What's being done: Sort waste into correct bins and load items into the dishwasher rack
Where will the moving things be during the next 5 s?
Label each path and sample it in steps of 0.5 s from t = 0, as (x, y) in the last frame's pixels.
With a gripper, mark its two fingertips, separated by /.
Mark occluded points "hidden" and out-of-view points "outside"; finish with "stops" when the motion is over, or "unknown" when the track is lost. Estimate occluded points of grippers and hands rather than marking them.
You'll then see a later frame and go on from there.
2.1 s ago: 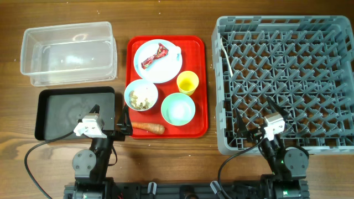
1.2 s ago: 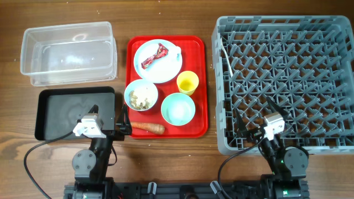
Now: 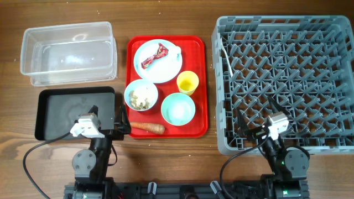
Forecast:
yellow cup: (188, 83) (188, 83) (188, 83) (188, 83) (188, 83) (188, 83) (186, 79) (183, 62) (194, 57) (212, 64) (212, 64)
robot's left gripper: (96, 106)/(122, 105) (98, 105)/(123, 98) (101, 105)/(127, 96) (101, 100)/(126, 92) (143, 65)/(164, 60) (175, 78)/(183, 78) (180, 82)/(183, 82) (169, 55)/(169, 55) (185, 62)/(185, 62) (205, 68)/(205, 68) (203, 69)/(205, 66)
robot's right gripper: (238, 108)/(267, 97) (233, 102)/(259, 92) (238, 85)/(266, 78) (240, 88)/(268, 81) (241, 90)/(269, 85) (240, 91)/(267, 86) (240, 91)/(267, 86) (246, 75)/(275, 75) (212, 78)/(222, 59) (213, 77)/(217, 60) (213, 75)/(217, 61)

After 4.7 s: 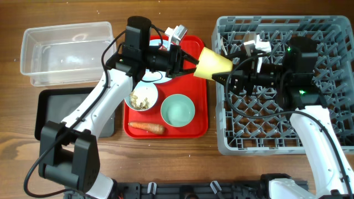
yellow cup: (213, 65) (212, 64) (247, 60) (270, 73) (293, 87) (316, 101) (315, 101) (314, 102) (315, 102) (314, 103) (312, 107)
robot's left gripper: (205, 68)/(205, 68) (190, 65)/(194, 60) (116, 80)/(132, 70) (95, 77)/(115, 66) (95, 78)/(115, 67) (92, 79)/(118, 65) stops
robot's right gripper: (213, 76)/(217, 61) (214, 72)/(220, 62) (248, 65)/(264, 65) (322, 88)/(340, 100) (311, 88)/(335, 106) (308, 76)/(326, 91) (320, 71)/(334, 82) (317, 78)/(331, 90) (310, 86)/(326, 100) (313, 72)/(329, 87) (303, 87)/(319, 102)

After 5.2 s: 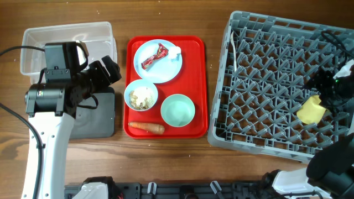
yellow cup: (311, 110) (313, 113) hidden hidden (324, 106) hidden (321, 108) stops
green bowl: (178, 111) (178, 111) (178, 111) (178, 111) (178, 111) (178, 111) (178, 111) (178, 113) (227, 33) (339, 31) (339, 44)
robot's right gripper: (304, 87)/(320, 103) (293, 83)/(308, 94) (241, 95)/(247, 96) (244, 114)/(251, 117) (246, 113)/(256, 117) (243, 74)/(257, 75) (191, 98)/(204, 94) (192, 110)/(192, 110) (255, 31)/(255, 31) (348, 37)/(349, 37) (346, 50)/(346, 50)

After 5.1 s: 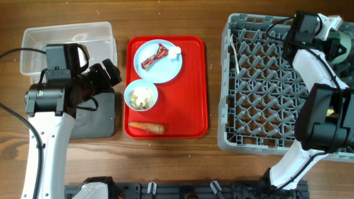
green bowl: (339, 47) (336, 48) (331, 49) (319, 54) (311, 56) stops
light blue bowl: (141, 95) (141, 95) (141, 95) (141, 95) (141, 95) (142, 95) (134, 96) (113, 97) (92, 98) (82, 97) (90, 95)
rice and food scraps: (142, 98) (142, 98) (142, 98) (142, 98) (142, 98) (142, 98) (134, 99) (111, 100) (88, 101) (77, 106) (85, 114)
robot's left gripper: (92, 85)/(118, 71) (93, 85)/(118, 71) (93, 85)/(118, 71) (93, 86)/(119, 72) (143, 90)/(166, 86) (157, 93)/(169, 92) (164, 94)/(164, 94) (138, 89)/(138, 89) (85, 81)/(85, 80) (83, 88)/(83, 88) (86, 92)/(86, 92)
robot's right gripper: (345, 49)/(345, 49) (349, 43)/(349, 43) (312, 50)/(327, 49) (239, 49)/(260, 46) (225, 67)/(245, 65) (225, 69)/(245, 68) stops

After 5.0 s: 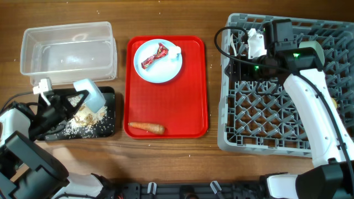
light blue bowl: (90, 95) (78, 98) (122, 83) (167, 100) (173, 102) (183, 92) (232, 43) (285, 44) (284, 53) (270, 61) (262, 66)
robot's left gripper: (86, 92)/(86, 92) (74, 94)/(74, 94) (128, 79)/(128, 79) (181, 99)/(184, 100) (106, 98)/(129, 84) (104, 99)/(127, 85) (104, 100)/(127, 86) (104, 101)/(127, 87) (104, 101)/(127, 87) (113, 91)/(137, 80) (125, 79)/(151, 73)
robot's right gripper: (226, 71)/(245, 70) (226, 71)/(245, 71) (226, 72)/(245, 72) (225, 74)/(247, 74) (204, 75)/(225, 70) (182, 104)/(192, 101) (237, 48)/(238, 48) (307, 46)/(307, 46) (274, 72)/(281, 71) (259, 58)/(285, 60) (269, 66)/(296, 72)

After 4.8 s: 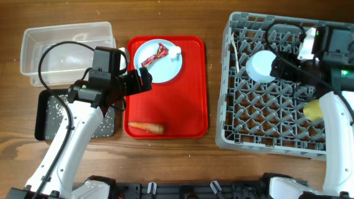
red wrapper: (155, 56) (155, 56) (155, 56) hidden (94, 60) (87, 57) stops
crumpled white tissue: (174, 53) (174, 53) (174, 53) (174, 53) (174, 53) (174, 53) hidden hidden hidden (56, 53) (56, 53)
light blue plate: (158, 61) (158, 61) (158, 61) (158, 61) (158, 61) (158, 61) (158, 61) (158, 62) (158, 62) (158, 62) (158, 68)
robot's left gripper: (125, 84)/(151, 78) (135, 55)/(161, 52) (143, 54)/(166, 53) (158, 60)/(158, 60) (87, 39)/(100, 34) (149, 32)/(173, 31) (161, 47)/(183, 47) (168, 59)/(170, 59) (81, 56)/(90, 51) (110, 51)/(131, 45) (167, 82)/(180, 83)
robot's right gripper: (273, 64)/(299, 70) (267, 65)/(294, 72) (267, 66)/(294, 72) (267, 66)/(294, 73) (267, 66)/(294, 73) (267, 66)/(294, 73) (267, 67)/(294, 73) (267, 67)/(294, 73) (265, 68)/(291, 75) stops

